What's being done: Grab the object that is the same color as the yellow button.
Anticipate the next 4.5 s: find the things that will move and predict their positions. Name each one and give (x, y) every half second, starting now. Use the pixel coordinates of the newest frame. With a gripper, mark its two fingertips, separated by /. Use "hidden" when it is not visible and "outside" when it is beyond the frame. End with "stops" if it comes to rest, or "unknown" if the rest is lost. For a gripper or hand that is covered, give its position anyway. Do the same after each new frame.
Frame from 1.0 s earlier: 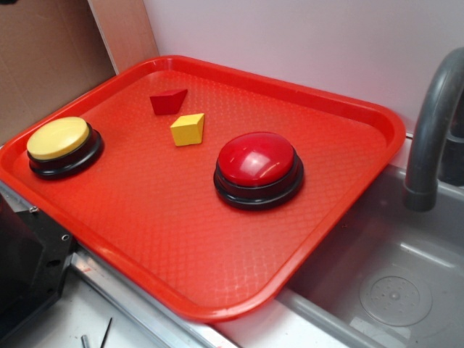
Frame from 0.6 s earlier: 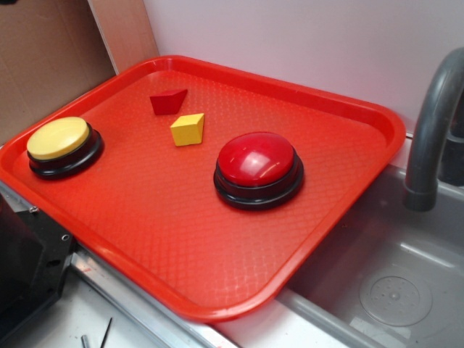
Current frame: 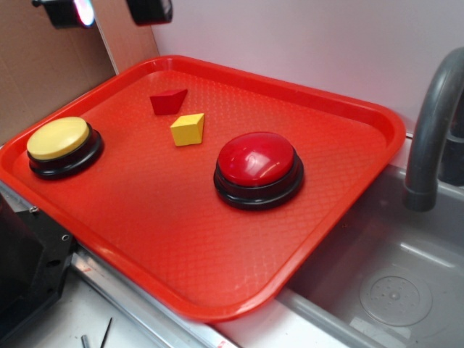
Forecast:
yellow wooden block: (188, 129) (188, 129) (188, 129) (188, 129) (188, 129) (190, 128) (184, 125) (167, 91) (129, 67) (96, 54)
robot's right gripper: (91, 30)/(152, 26) (101, 28)/(165, 20) (155, 102)/(208, 103) (160, 119)/(214, 118) (166, 133)/(218, 130) (174, 135)/(224, 132) (179, 136)/(218, 135) (163, 90)/(203, 94) (146, 55)/(184, 60) (94, 53)/(133, 53)

